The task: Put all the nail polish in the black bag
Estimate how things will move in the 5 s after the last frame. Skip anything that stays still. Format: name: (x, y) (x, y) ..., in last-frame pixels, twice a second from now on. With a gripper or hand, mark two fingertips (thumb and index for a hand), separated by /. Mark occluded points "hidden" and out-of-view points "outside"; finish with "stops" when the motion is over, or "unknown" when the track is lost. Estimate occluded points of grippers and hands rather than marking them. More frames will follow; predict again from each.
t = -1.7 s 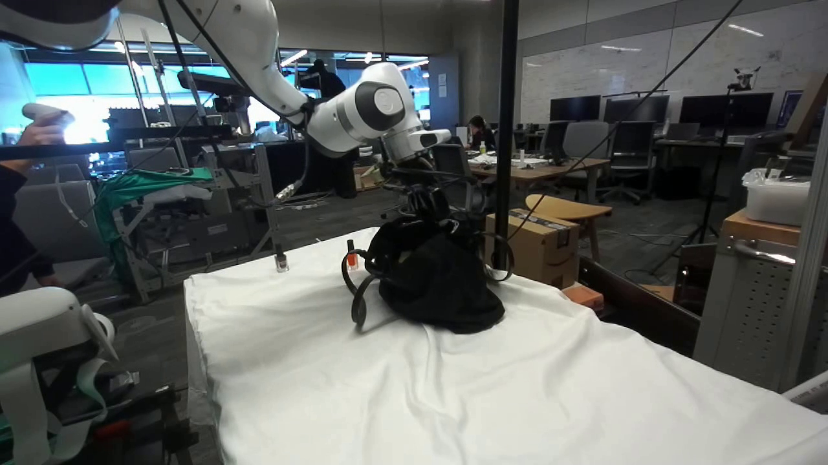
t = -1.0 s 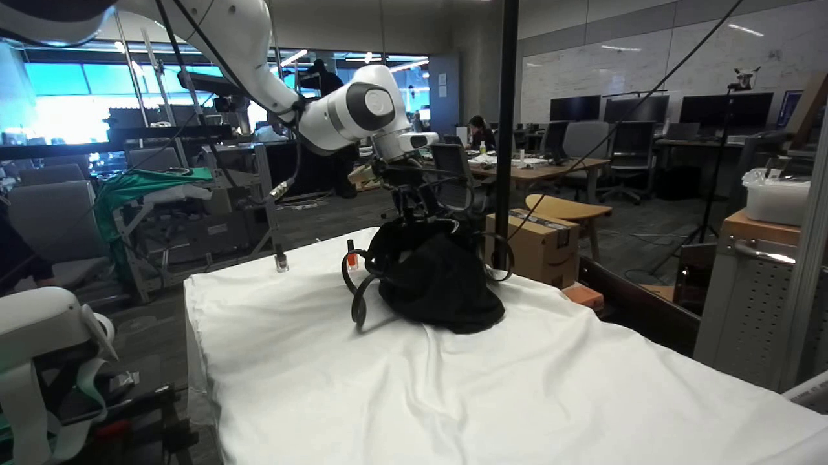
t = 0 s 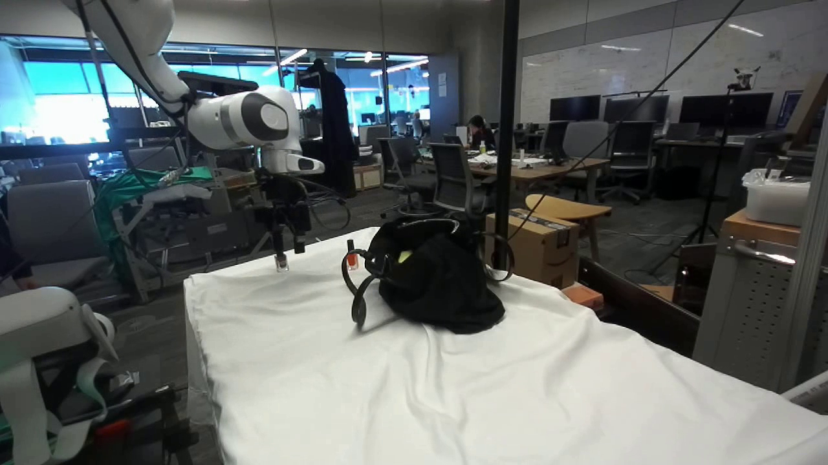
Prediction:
operator's hand: outside outside (18, 114)/(34, 118) (24, 116)/(40, 120) (26, 120)/(42, 124) (24, 125)/(42, 128) (22, 129)/(41, 131) (20, 133)/(39, 133) (18, 134)/(38, 134) (16, 133)/(36, 134) (16, 126)/(35, 128)
gripper: (302, 252)/(282, 250) (260, 259)/(236, 256) (250, 261)/(226, 256) (261, 259)/(240, 251) (269, 255)/(250, 245) (276, 256)/(257, 246) (283, 259)/(264, 248) (285, 264)/(265, 255) (286, 264)/(264, 257) (285, 266)/(272, 263) (286, 267)/(276, 265)

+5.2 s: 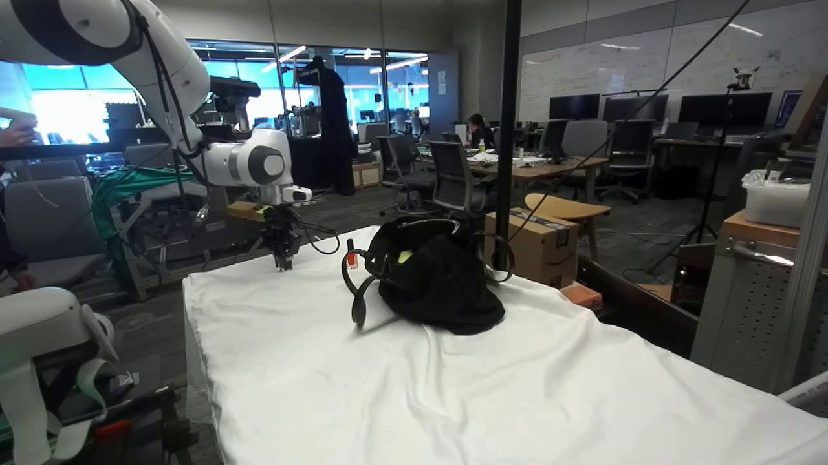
dark glitter nail polish bottle: (283, 258) (308, 253) (341, 235) (372, 220) (401, 218) (419, 225) (428, 232) hidden hidden hidden hidden
operator's hand: (17, 121)/(35, 123) (19, 111)/(37, 112) (14, 89)/(32, 92) (22, 93)/(42, 97) (47, 112)/(67, 115) (60, 125)/(79, 129) (54, 122)/(74, 124) (28, 107)/(46, 108) (3, 92)/(14, 94) outside outside
gripper: (289, 267)/(280, 265) (313, 262)/(304, 259) (346, 243)/(337, 240) (377, 225)/(368, 223) (407, 221)/(397, 219) (430, 235)/(419, 234) (441, 239)/(424, 237) (441, 235)/(417, 232) (417, 231)/(396, 228) (375, 233)/(358, 229) (327, 247)/(309, 243)

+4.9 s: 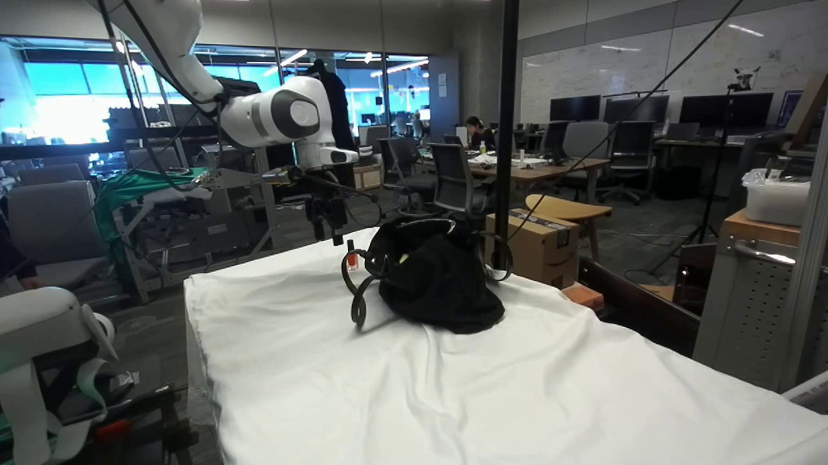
operator's hand: outside (28, 121)/(45, 125) (47, 127)/(64, 130) (58, 134)/(76, 138) (65, 150)/(83, 155) (68, 157)/(86, 162) (69, 158)/(87, 163) (68, 157)/(86, 162) (67, 156)/(85, 162) (62, 138)/(81, 142) (40, 117)/(61, 119)
gripper: (339, 244)/(321, 240) (305, 248)/(287, 244) (312, 252)/(297, 246) (333, 250)/(323, 241) (347, 252)/(340, 242) (353, 262)/(349, 251) (353, 267)/(352, 255) (355, 266)/(354, 255) (355, 267)/(355, 261) (354, 267)/(354, 262) (352, 261)/(351, 257)

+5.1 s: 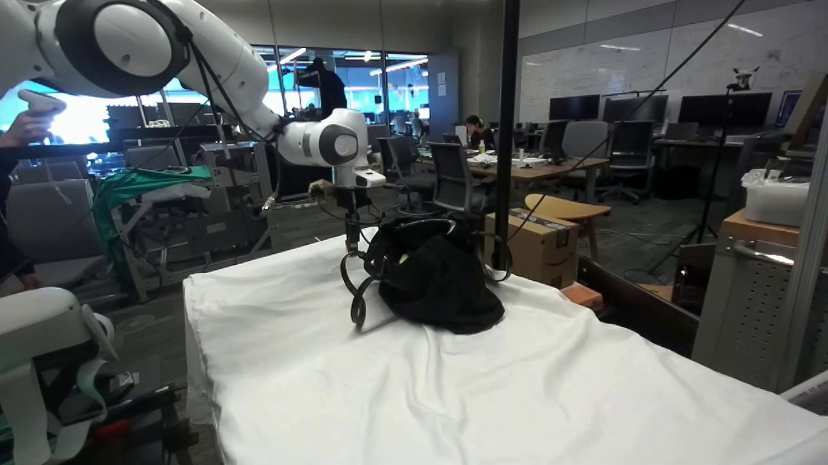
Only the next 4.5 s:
red nail polish bottle: (353, 244) (370, 222) (395, 212) (415, 220) (424, 230) hidden hidden hidden hidden hidden
operator's hand: (34, 111)/(54, 114) (21, 96)/(41, 100) (5, 102)/(22, 107) (7, 113)/(23, 116) (16, 126)/(35, 128) (13, 123)/(30, 125) (3, 110)/(14, 114) outside outside outside
gripper: (355, 255)/(353, 250) (372, 231)/(370, 227) (397, 222)/(394, 218) (426, 229)/(421, 225) (438, 242)/(432, 238) (439, 252)/(432, 247) (437, 251)/(423, 241) (397, 240)/(377, 231) (328, 216)/(307, 209) (269, 189)/(250, 187)

